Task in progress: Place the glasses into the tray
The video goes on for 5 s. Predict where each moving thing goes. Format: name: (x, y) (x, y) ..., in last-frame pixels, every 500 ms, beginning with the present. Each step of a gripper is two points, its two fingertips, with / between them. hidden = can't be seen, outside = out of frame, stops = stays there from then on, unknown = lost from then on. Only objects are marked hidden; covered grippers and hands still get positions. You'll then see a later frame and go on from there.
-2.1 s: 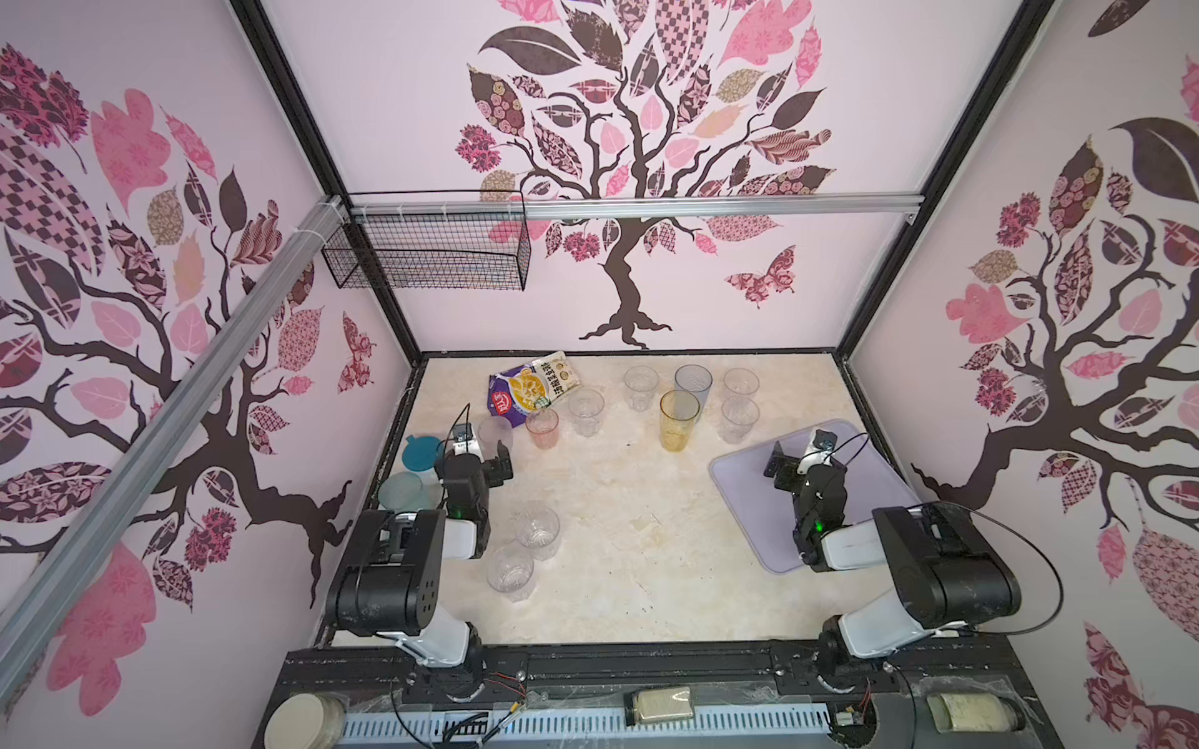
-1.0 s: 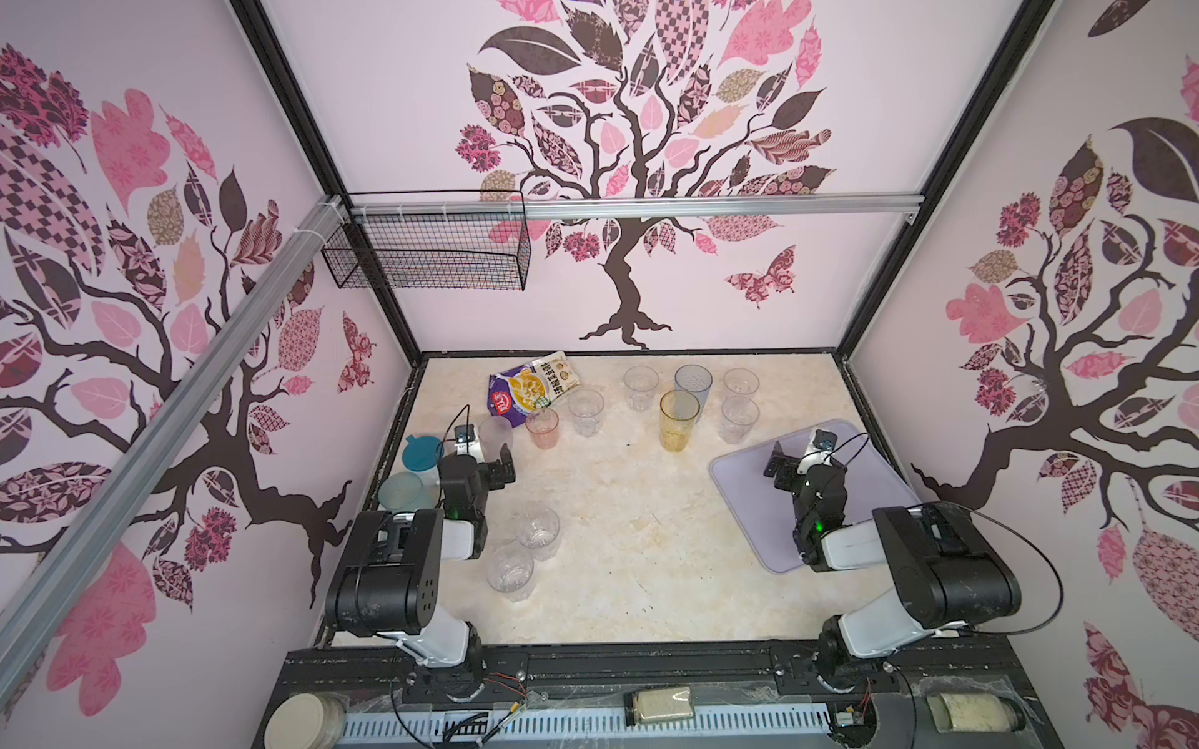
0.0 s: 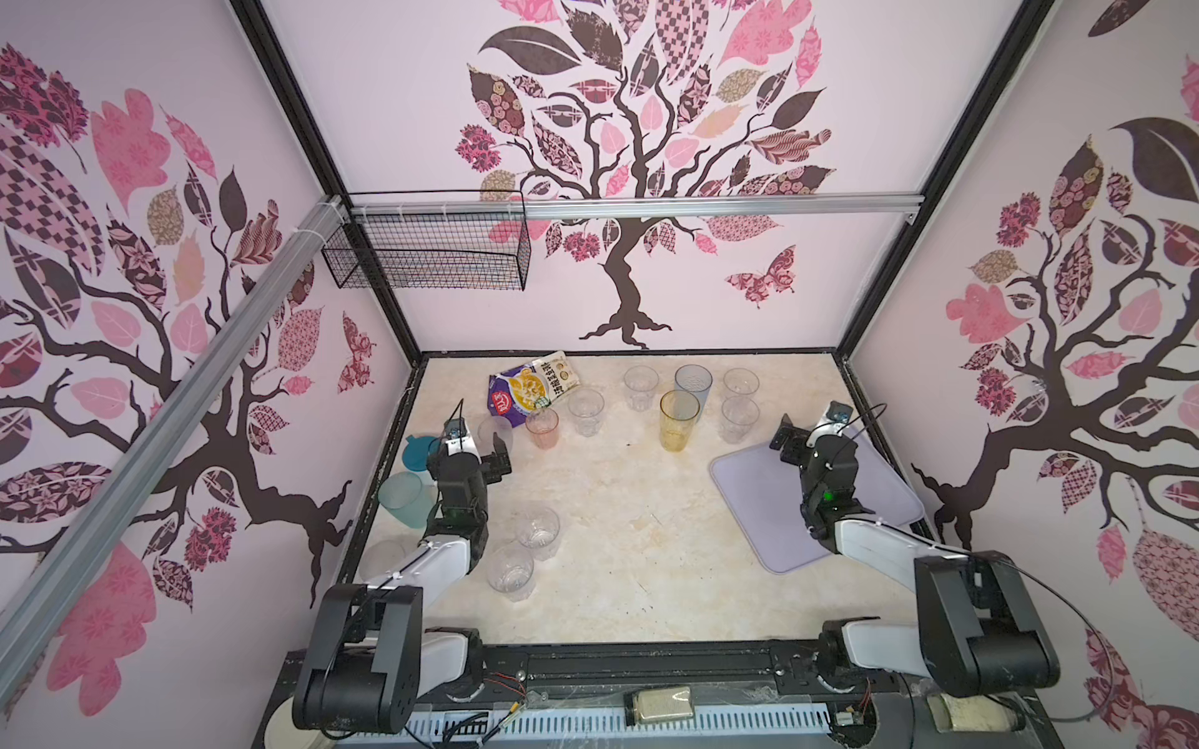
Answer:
lavender plastic tray: (813, 492) (813, 492) (813, 492) (813, 492) (813, 492) (813, 492) (805, 494) (766, 502) (727, 506) stops
robot's left gripper: (448, 445)/(495, 435) (446, 404)/(488, 381) (455, 404)/(482, 373) (503, 412)/(550, 398) (475, 414)/(517, 399) (531, 422)/(571, 419) (536, 424)/(575, 422) (528, 424)/(569, 422) (517, 433)/(559, 431) (502, 435)/(545, 432) (569, 447)/(613, 453)
robot's right gripper: (784, 417)/(829, 430) (765, 424)/(793, 450) (756, 471)/(793, 493) (744, 501)/(787, 516) (746, 510)/(791, 526) (744, 519)/(777, 530) (713, 532)/(743, 537) (653, 521)/(682, 525) (608, 511)/(636, 520) (613, 487)/(648, 490) (687, 431)/(733, 434)

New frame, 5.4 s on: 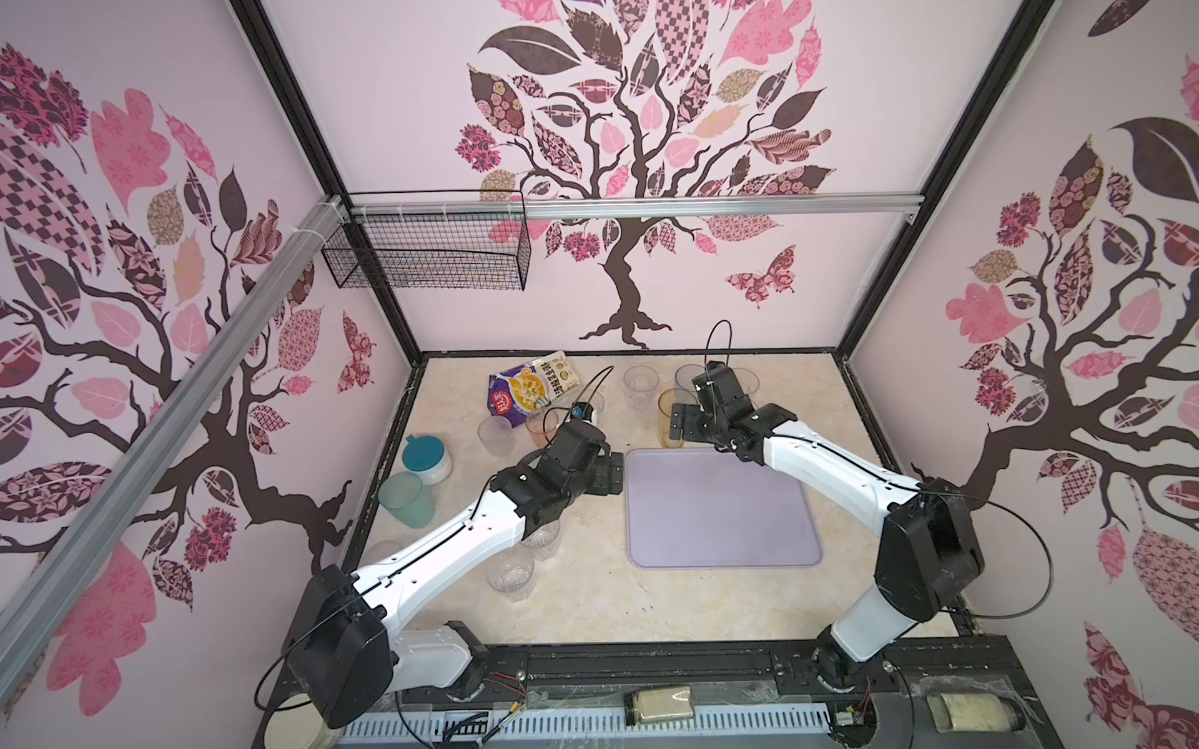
yellow glass: (674, 418) (674, 418) (673, 416) (667, 409) (660, 407) (651, 428) (643, 449) stops
robot's left gripper: (578, 459)/(621, 463) (575, 457)/(617, 462) (583, 461)/(620, 471) (587, 458)/(623, 466) (550, 435)/(589, 443) (561, 459)/(598, 466) (564, 460)/(601, 466) (565, 459)/(603, 465) (573, 457)/(611, 465) (571, 449)/(608, 458) (605, 475)/(639, 490)
robot's right gripper: (673, 419)/(715, 423) (686, 398)/(704, 401) (687, 404)/(698, 405) (692, 405)/(694, 405) (686, 390)/(688, 390) (679, 443)/(681, 443) (661, 430)/(663, 430) (659, 430)/(661, 430) (653, 434)/(664, 431) (668, 392)/(686, 393) (715, 356)/(732, 363)

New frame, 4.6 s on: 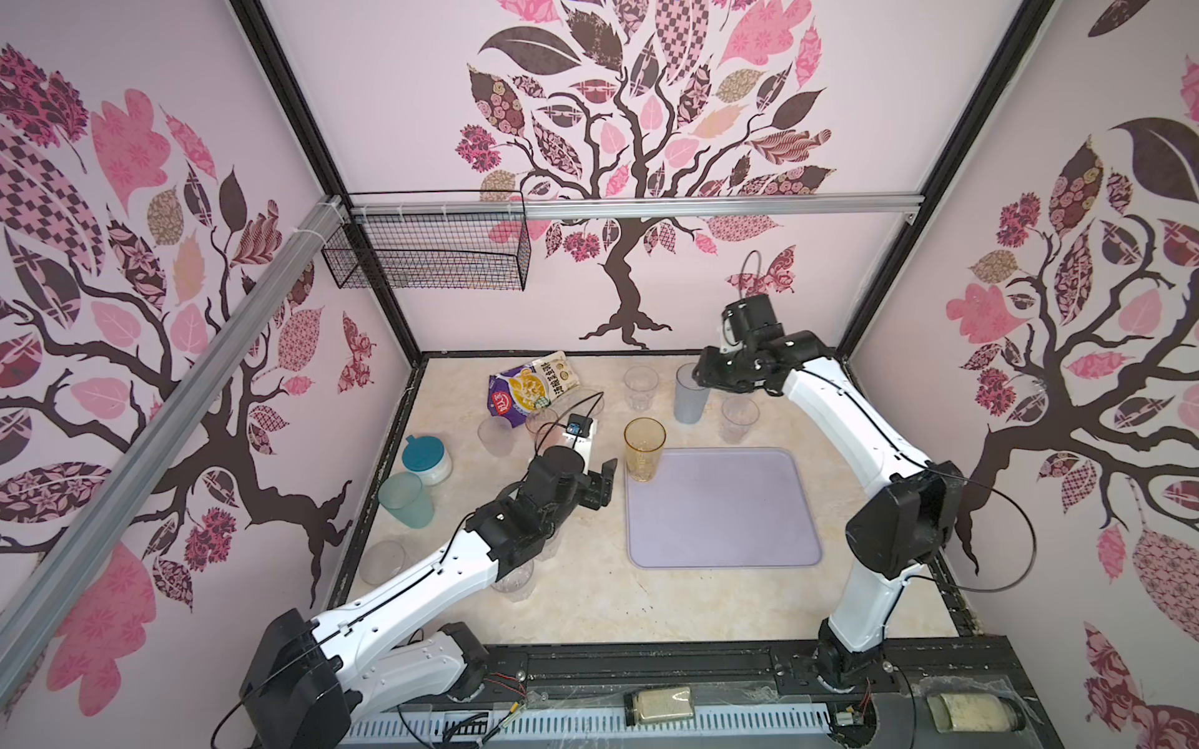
blue glass: (691, 393) (691, 392) (691, 391) (687, 388) (685, 385) (698, 424) (705, 490) (682, 506) (654, 496) stops
robot's left gripper: (581, 451)/(616, 462) (604, 475)/(639, 490) (596, 477)/(630, 485) (587, 475)/(621, 483) (572, 463)/(608, 471) (555, 461)/(593, 472) (554, 471)/(591, 482) (554, 480)/(592, 490) (547, 481)/(585, 491) stops
robot's right gripper: (692, 375)/(709, 378) (712, 358)/(728, 365) (706, 376)/(717, 380) (706, 383)/(708, 383) (706, 374)/(708, 374) (734, 408)/(736, 408) (733, 482)/(736, 481) (692, 496)/(695, 495) (670, 480)/(672, 480) stops

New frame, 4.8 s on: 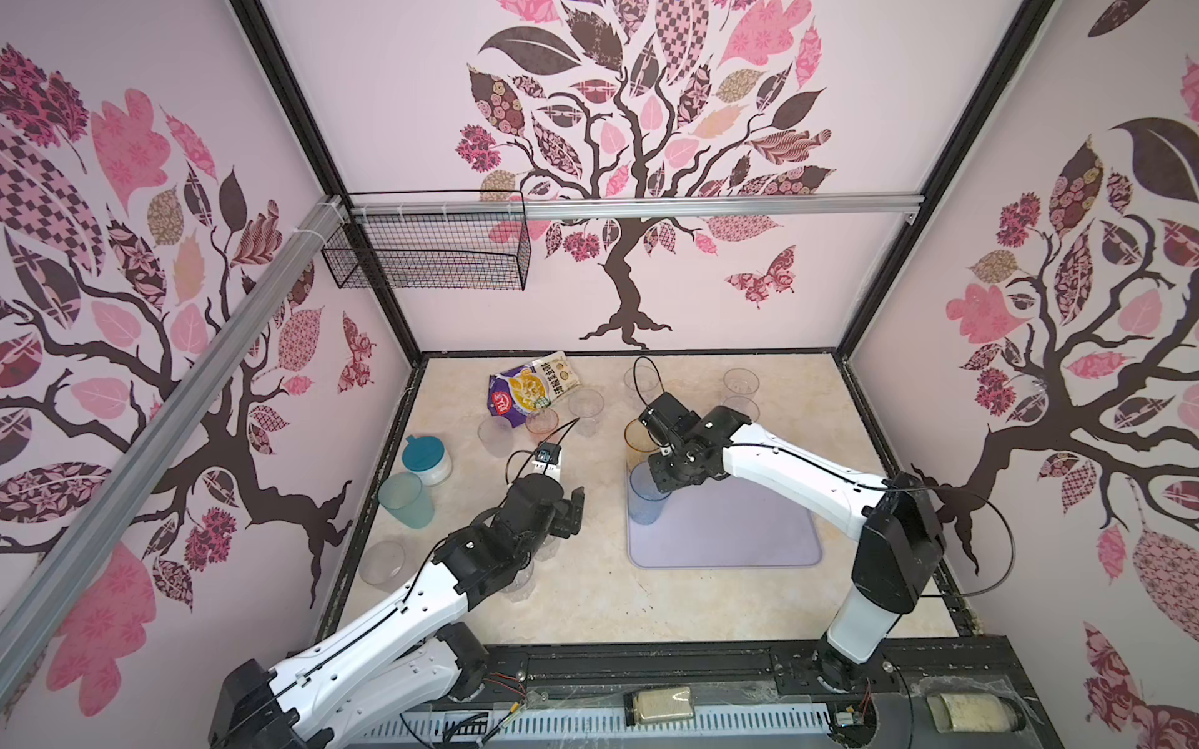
robot's left gripper: (544, 482)/(582, 491) (543, 483)/(582, 491) (542, 479)/(580, 486) (519, 440)/(558, 437) (485, 425)/(516, 411) (434, 445)/(470, 423) (402, 482)/(440, 454) (402, 491)/(440, 463) (403, 488)/(437, 464) (411, 489)/(437, 469) (422, 484)/(427, 479)
robot's right gripper: (667, 477)/(671, 476) (664, 474)/(674, 471) (662, 472)/(674, 469) (661, 461)/(678, 459) (681, 453)/(705, 451) (678, 469)/(702, 467) (674, 463)/(698, 462) (674, 466)/(698, 464) (677, 474)/(702, 473) stops

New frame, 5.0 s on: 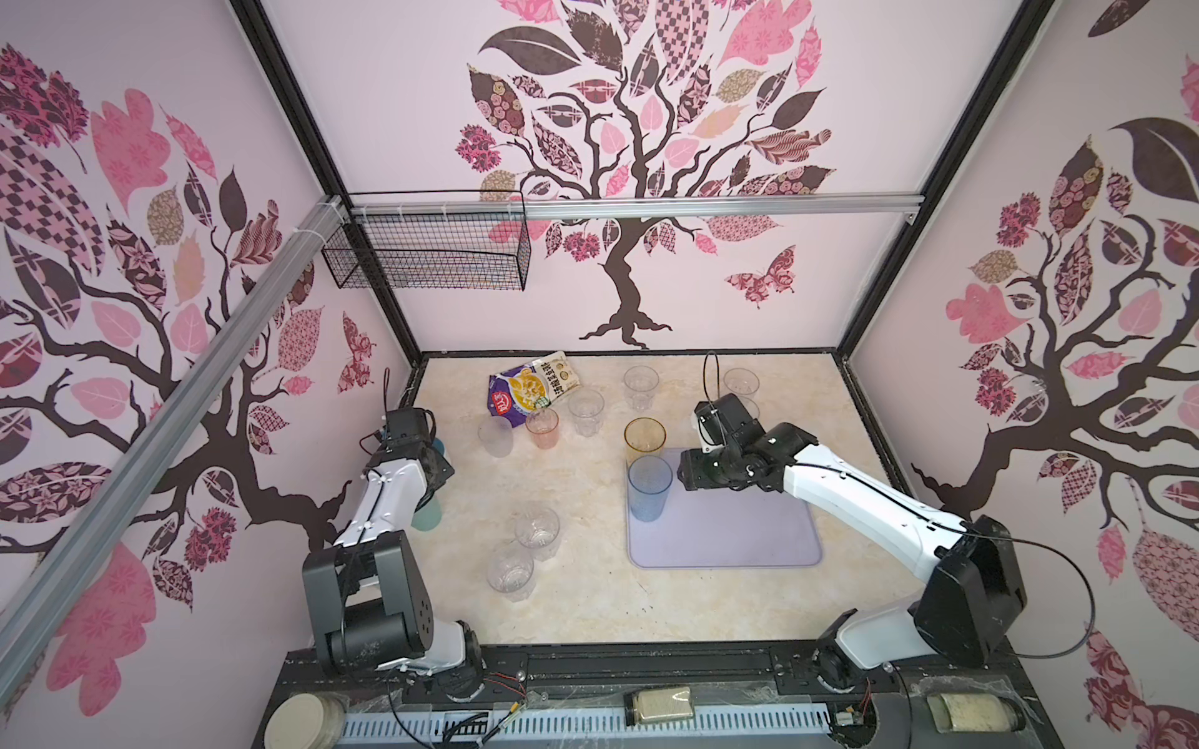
teal glass: (416, 504) hidden hidden hidden hidden hidden hidden (652, 541) stops
robot's left gripper: (422, 484)/(427, 479) (425, 474)/(426, 473) (460, 439)/(462, 438) (534, 468)/(536, 468) (589, 517)/(591, 518) (649, 553)/(650, 554) (670, 551)/(671, 552) (666, 549)/(670, 552) (664, 548)/(677, 560) (663, 521)/(679, 536) (616, 443)/(641, 456)
robot's right gripper: (678, 475)/(703, 473) (680, 474)/(705, 473) (682, 473)/(707, 471) (692, 463)/(717, 462) (691, 463)/(716, 463) (693, 472)/(718, 472) (694, 472)/(719, 472) (697, 474)/(722, 474) (697, 473)/(722, 474) (697, 462)/(723, 463) (726, 435)/(753, 441)

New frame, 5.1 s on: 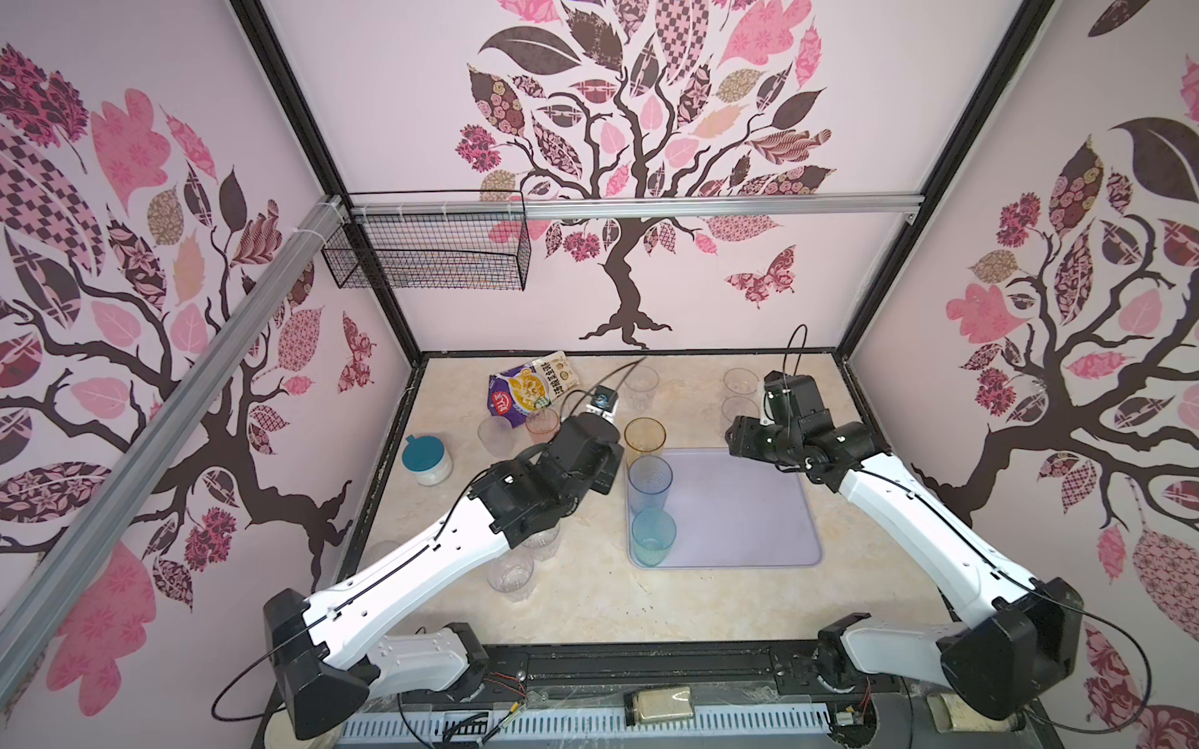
clear glass: (538, 532) (538, 532) (538, 532) (538, 532) (538, 532) (538, 532) (539, 519) (560, 480) (646, 418) (716, 410) (706, 438)
robot's left gripper: (587, 434)/(615, 446) (488, 451)/(521, 445) (459, 462)/(499, 447) (438, 488)/(481, 470) (443, 487)/(485, 469) (445, 485)/(486, 468) (445, 484)/(484, 467) (436, 436)/(479, 421) (557, 417)/(600, 426) (604, 424)/(642, 443) (586, 438)/(624, 453)
robot's right gripper: (726, 435)/(754, 440) (717, 444)/(742, 451) (606, 464)/(632, 454) (564, 504)/(589, 493) (540, 510)/(562, 500) (547, 514)/(558, 508) (554, 511)/(556, 510) (574, 451)/(576, 450) (675, 403)/(677, 403) (737, 405)/(739, 406) (726, 435)/(728, 435)

